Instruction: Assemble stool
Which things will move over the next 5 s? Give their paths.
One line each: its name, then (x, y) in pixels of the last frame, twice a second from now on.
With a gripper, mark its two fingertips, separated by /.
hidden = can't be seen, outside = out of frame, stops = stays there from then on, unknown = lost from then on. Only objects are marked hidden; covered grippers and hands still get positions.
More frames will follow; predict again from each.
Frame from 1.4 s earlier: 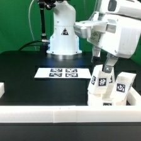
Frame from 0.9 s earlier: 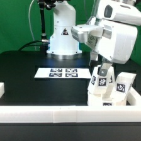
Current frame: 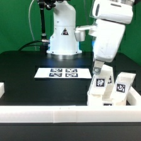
white stool leg: (100, 82) (100, 82) (101, 82) (102, 82) (101, 82) (101, 82) (100, 83) (99, 83) (97, 83) stops
round white stool seat: (107, 101) (108, 100) (108, 100) (109, 100) (110, 100) (111, 101) (112, 101) (112, 101) stops
white stool leg: (123, 87) (124, 88) (124, 88) (125, 88) (126, 88) (127, 88) (128, 89) (127, 88) (126, 88) stops
white stool leg: (106, 79) (107, 79) (108, 79) (110, 79) (111, 79) (113, 79) (114, 80) stops
gripper: (96, 73)/(96, 69) (95, 71)/(101, 70) (96, 70)/(108, 71) (97, 69)/(110, 71) (95, 70)/(108, 73) (98, 71)/(109, 74) (103, 71)/(108, 74) (106, 71)/(106, 74) (108, 66)/(109, 70) (105, 65)/(116, 69) (101, 65)/(122, 67)

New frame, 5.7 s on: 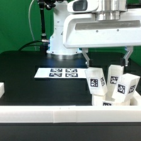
white stool leg: (97, 83) (97, 83) (97, 83) (97, 83) (97, 83) (96, 82) (97, 82) (100, 83) (101, 83) (102, 84) (103, 84)
gripper: (94, 66)/(122, 66) (92, 67)/(116, 66) (92, 68)/(110, 65) (93, 71)/(106, 67) (93, 75)/(107, 71) (96, 74)/(104, 72) (94, 74)/(105, 72) (95, 73)/(108, 73) (96, 73)/(109, 74) (97, 73)/(108, 75) (98, 73)/(104, 76)

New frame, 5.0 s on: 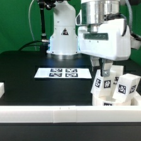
gripper: (98, 73)/(104, 76) (103, 74)/(102, 76) (104, 74)/(99, 77) (105, 64)/(101, 69) (102, 64)/(107, 68) (97, 65)/(115, 67) (93, 67)/(119, 66) (88, 68)/(116, 66) (87, 69)/(112, 65) (91, 72)/(112, 68) (89, 74)/(105, 69)

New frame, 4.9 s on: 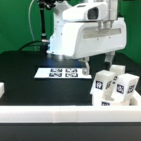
white stool leg: (103, 85) (102, 85) (102, 85) (101, 85) (101, 85) (101, 85) (100, 85) (100, 84) (100, 84) stops
white stool leg: (125, 89) (125, 89) (124, 89) (124, 89) (123, 90) (120, 92) (119, 92) (118, 92) (117, 92) (115, 92) (113, 92)
white stool leg: (116, 79) (116, 79) (116, 79) (115, 79) (119, 80) (126, 83) (127, 83) (128, 83) (129, 84) (130, 85) (130, 85)
gripper: (89, 74)/(106, 69) (90, 76)/(106, 71) (94, 77)/(106, 74) (94, 77)/(104, 74) (93, 76)/(105, 75) (95, 75)/(109, 76) (99, 74)/(109, 76) (102, 74)/(109, 76) (105, 74)/(105, 76) (108, 74)/(103, 76) (109, 74)/(101, 76)

